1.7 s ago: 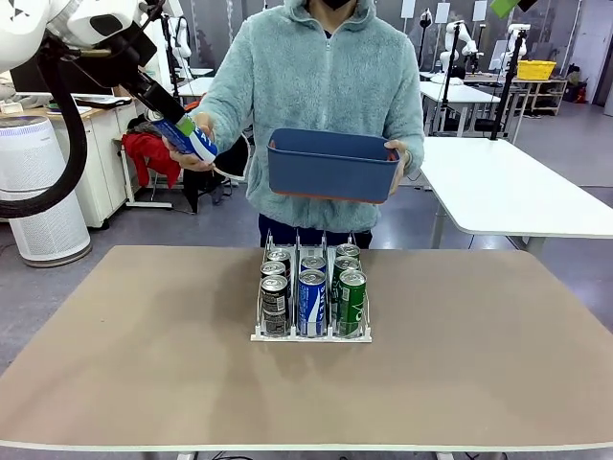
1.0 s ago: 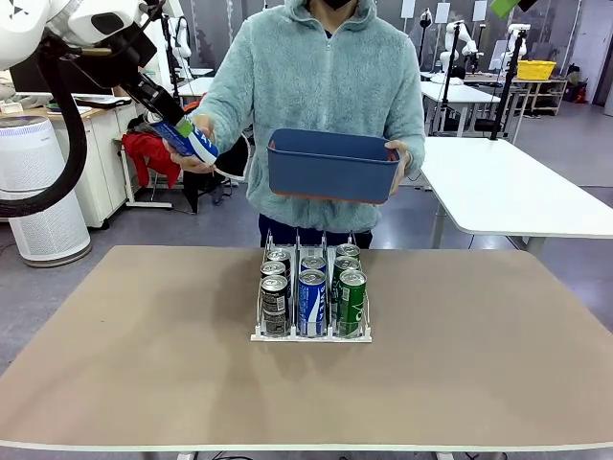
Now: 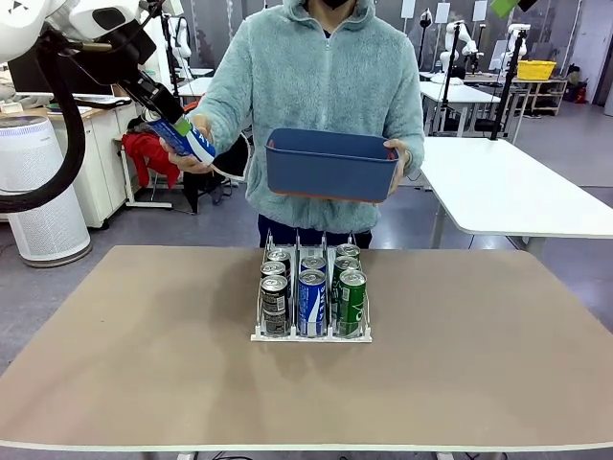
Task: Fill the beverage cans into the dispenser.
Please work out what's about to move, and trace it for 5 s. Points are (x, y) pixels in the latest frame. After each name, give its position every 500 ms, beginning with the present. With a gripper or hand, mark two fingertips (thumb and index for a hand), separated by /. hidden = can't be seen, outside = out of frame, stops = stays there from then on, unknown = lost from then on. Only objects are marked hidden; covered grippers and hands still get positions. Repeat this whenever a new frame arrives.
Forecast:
blue and white beverage can: (181, 138) (181, 138) (181, 138) (181, 138) (181, 138) (181, 138) (180, 138) (180, 139) (182, 142) (194, 155) (216, 176)
hand on the left: (203, 132)/(160, 141) (203, 132)/(160, 141) (203, 132)/(160, 141) (203, 132)/(160, 141) (203, 132)/(160, 141) (203, 132)/(160, 141) (187, 132)/(144, 155) (206, 143)/(185, 165) (266, 128)/(266, 167) (269, 129)/(267, 164) (274, 133)/(272, 167)
hand on the right: (384, 144)/(394, 178) (385, 144)/(394, 178) (385, 144)/(395, 178) (385, 143)/(395, 177) (384, 142)/(395, 176) (384, 141)/(395, 175) (377, 141)/(388, 175) (374, 139)/(386, 173) (379, 134)/(391, 168) stops
robot's left gripper: (187, 132)/(170, 121) (187, 132)/(171, 121) (187, 132)/(171, 121) (187, 132)/(171, 121) (187, 132)/(171, 121) (187, 132)/(171, 121) (187, 134)/(171, 123) (187, 134)/(171, 123) (187, 134)/(171, 123) (196, 144)/(179, 134) (227, 170)/(206, 163)

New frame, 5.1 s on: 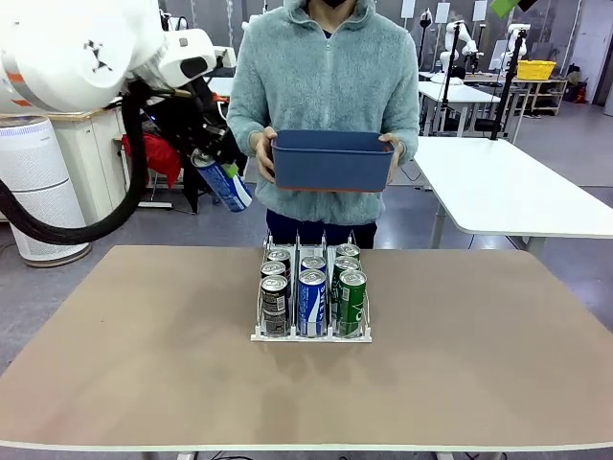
blue and white beverage can: (221, 180) (229, 190) (239, 204) (268, 235) (283, 253) (298, 271) (309, 287) (309, 296) (308, 305) (305, 303) (306, 299)
robot's left gripper: (233, 173)/(211, 167) (239, 181)/(217, 174) (253, 201)/(230, 194) (284, 230)/(258, 220) (290, 235)/(264, 225) (310, 255)/(282, 245) (330, 288)/(302, 276) (331, 295)/(304, 283) (326, 299)/(300, 288) (319, 300)/(294, 288) (317, 290)/(292, 279)

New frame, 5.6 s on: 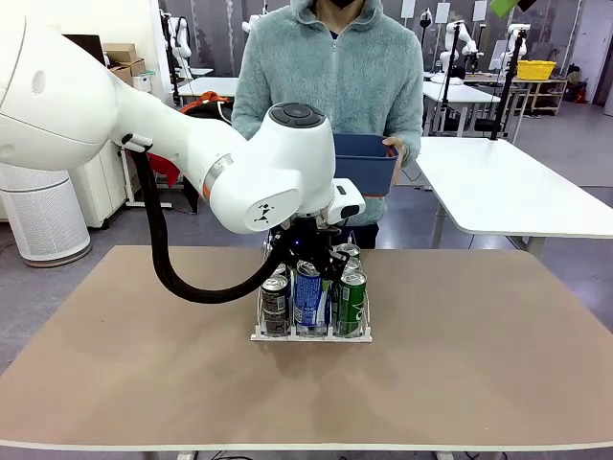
robot's left gripper: (325, 286)/(301, 277) (326, 290)/(301, 280) (326, 287)/(301, 277) (324, 281)/(301, 273) (326, 286)/(303, 278) (329, 295)/(306, 288) (331, 295)/(302, 287) (334, 283)/(296, 273) (334, 266)/(293, 254) stops

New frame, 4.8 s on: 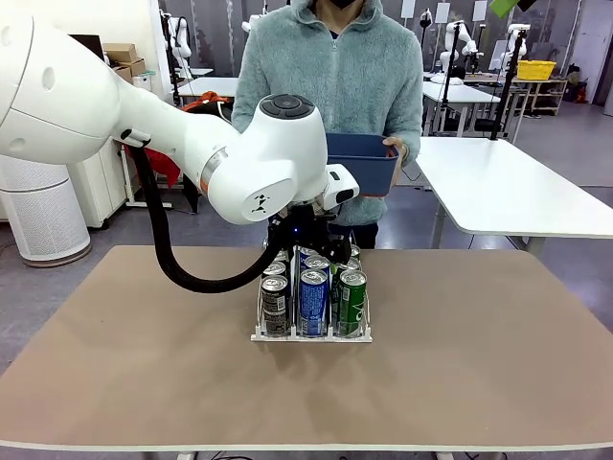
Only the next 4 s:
robot's left gripper: (334, 270)/(293, 258) (336, 258)/(297, 244) (264, 207)/(230, 191) (256, 199)/(221, 183) (257, 201)/(222, 184) (199, 116)/(166, 100) (177, 6)/outside outside outside

